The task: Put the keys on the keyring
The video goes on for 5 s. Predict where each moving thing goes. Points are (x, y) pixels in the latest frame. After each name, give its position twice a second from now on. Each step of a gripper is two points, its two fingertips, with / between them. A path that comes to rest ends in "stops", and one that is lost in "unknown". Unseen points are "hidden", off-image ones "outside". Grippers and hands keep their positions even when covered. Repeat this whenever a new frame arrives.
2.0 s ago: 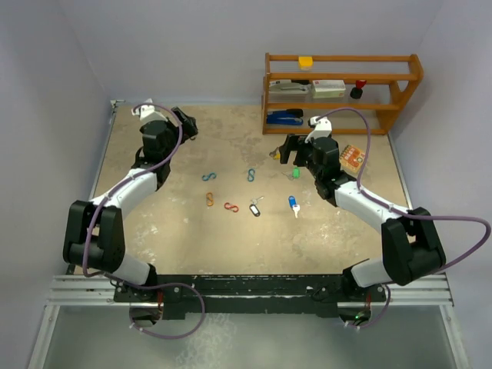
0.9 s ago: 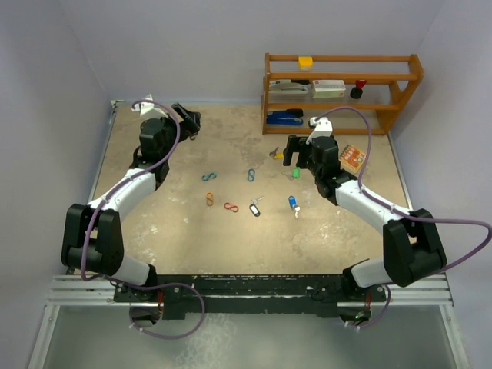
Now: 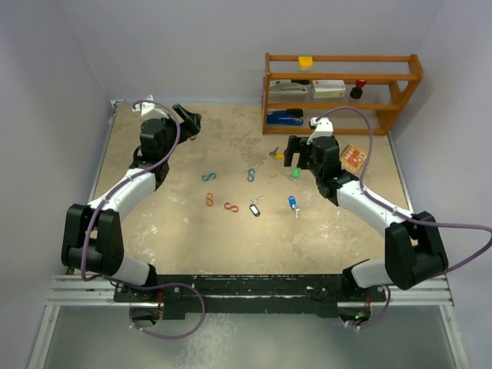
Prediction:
robot's left gripper: (179, 126)/(200, 116) (179, 125)/(199, 115) (186, 140)/(207, 132) (191, 156)/(213, 151) (201, 175)/(223, 172) (199, 189)/(220, 185) (200, 192)/(219, 188) (202, 196)/(218, 193) (201, 196)/(217, 193) stops

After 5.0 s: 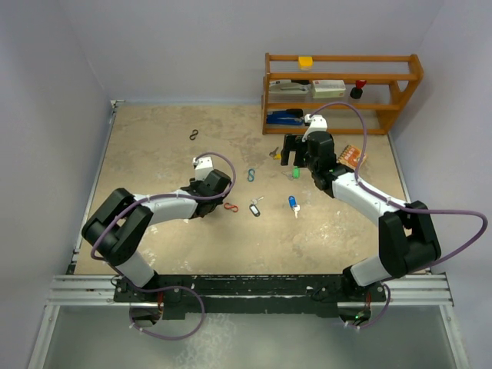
orange S-shaped clip: hidden hidden hidden hidden (232, 161) (232, 161) (232, 161) (233, 161) (238, 160) (250, 158) (256, 161)
key with green tag: (293, 174) (293, 174) (293, 174) (293, 174) hidden hidden (293, 174) (292, 172) hidden (274, 165) (266, 166)
robot's left gripper: (204, 197)/(215, 196) (208, 197)/(210, 197) (208, 195)/(209, 195) (221, 158)/(222, 158) (228, 160)/(229, 160) (228, 161)/(230, 161) (228, 162)/(230, 162) (228, 162)/(230, 162) (236, 161)/(237, 161) (249, 157)/(250, 157) (256, 159)/(257, 159)
robot's right gripper: (282, 152)/(307, 151) (282, 152)/(307, 151) (283, 152)/(307, 151) (283, 163)/(306, 162) (288, 172)/(300, 171) (290, 175)/(298, 174) (292, 174)/(296, 174) (293, 174)/(294, 174) (291, 159)/(291, 159) (273, 158)/(273, 158) (264, 157)/(264, 157)

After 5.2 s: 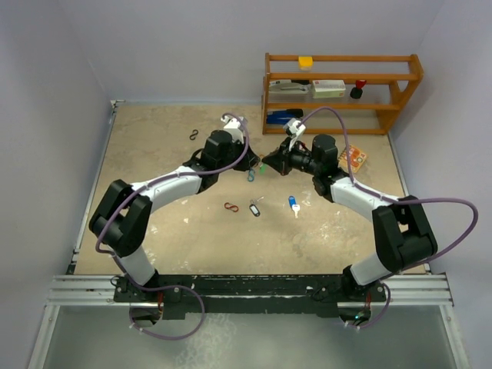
orange S-shaped clip: (258, 162) (259, 163) (258, 165) (258, 166) (258, 167) (259, 168) (261, 167) (259, 161) (248, 145) (235, 134) (234, 136)
key with green tag: (262, 166) (262, 165) (263, 166) (264, 166) (265, 166) (265, 166) (266, 165) (263, 160) (251, 145) (240, 133) (239, 139)
robot's left gripper: (258, 159)/(259, 159) (260, 160)/(261, 160) (259, 163)/(260, 163) (260, 162)/(261, 163) (261, 165)/(262, 165) (261, 165)/(261, 165) (256, 164)/(267, 166) (218, 153)/(237, 150) (180, 155)/(202, 142) (177, 157)/(199, 143) (177, 157)/(199, 143)
robot's right gripper: (263, 159)/(263, 159) (262, 159)/(262, 159) (263, 160)/(263, 160) (263, 160)/(263, 160) (265, 159)/(265, 159) (265, 159)/(265, 159) (266, 157)/(266, 157) (265, 154)/(265, 154) (248, 139)/(248, 139) (237, 125)/(237, 125) (232, 126)/(236, 123)

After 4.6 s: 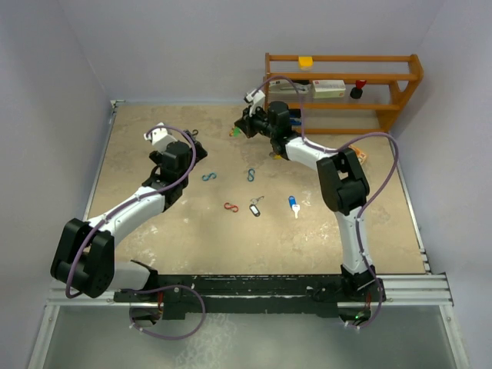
key with green tag: (236, 131) (240, 143) (241, 148) stops
robot's left gripper: (177, 157)/(199, 143) (177, 157)/(198, 143) (182, 145)/(203, 132) (179, 136)/(200, 129) (181, 137)/(201, 133) (186, 134)/(202, 132) (190, 135)/(200, 134) (193, 135)/(199, 135) (196, 135)/(197, 135) (199, 143)/(200, 143) (217, 127)/(218, 127)
robot's right gripper: (235, 123)/(235, 123) (231, 125)/(237, 120) (240, 131)/(250, 125) (255, 144)/(267, 137) (257, 147)/(270, 140) (258, 148)/(271, 141) (259, 148)/(272, 142) (260, 149)/(272, 143) (261, 149)/(274, 143) (280, 146)/(294, 144) (274, 156)/(285, 156)

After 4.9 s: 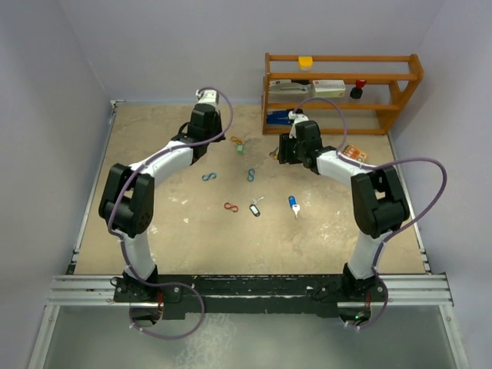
black S-shaped clip: hidden hidden hidden hidden hidden hidden (237, 141) (252, 144) (261, 146) stops
key with yellow tag: (277, 155) hidden hidden hidden (277, 155) (276, 155) (271, 155) (267, 156) stops
robot's left gripper: (219, 130)/(220, 130) (214, 131)/(215, 131) (214, 131)/(215, 130) (214, 131)/(215, 131) (214, 131)/(215, 131) (217, 136)/(218, 136) (237, 136)/(238, 136) (255, 143)/(256, 143) (262, 144)/(263, 145) stops
robot's right gripper: (278, 157)/(289, 156) (270, 156)/(278, 155) (271, 155)/(276, 154) (271, 155)/(275, 155) (272, 154)/(273, 154) (276, 155)/(276, 155) (271, 146)/(271, 146) (265, 147)/(265, 147) stops

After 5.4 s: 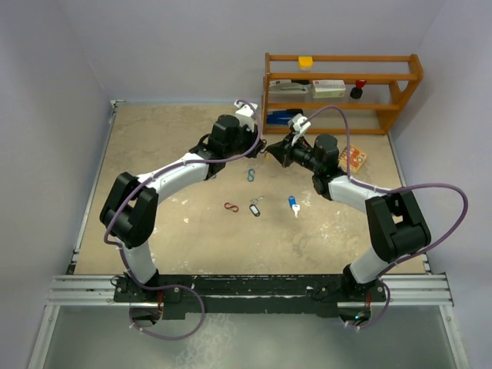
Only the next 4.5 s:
black S-shaped clip: (263, 147) (264, 147) (264, 147) (264, 149) (263, 155) (262, 161) (261, 159) (247, 147) (235, 146) (225, 150)
key with yellow tag: (267, 154) (267, 154) (266, 154) (265, 155) (266, 157) (267, 159) (264, 157) (248, 145) (239, 146) (234, 151)
robot's left gripper: (264, 145)/(265, 146) (265, 146)/(266, 146) (266, 146)/(267, 146) (265, 145)/(266, 146) (265, 142)/(266, 143) (262, 140)/(268, 142) (241, 135)/(255, 135) (189, 128)/(209, 120) (184, 130)/(204, 121) (179, 129)/(199, 119)
robot's right gripper: (266, 147)/(266, 147) (266, 147)/(266, 147) (265, 148)/(265, 148) (265, 149)/(265, 149) (264, 150)/(264, 150) (264, 150)/(264, 150) (264, 152)/(264, 152) (247, 139)/(247, 139) (228, 130)/(228, 130) (224, 133)/(231, 128)

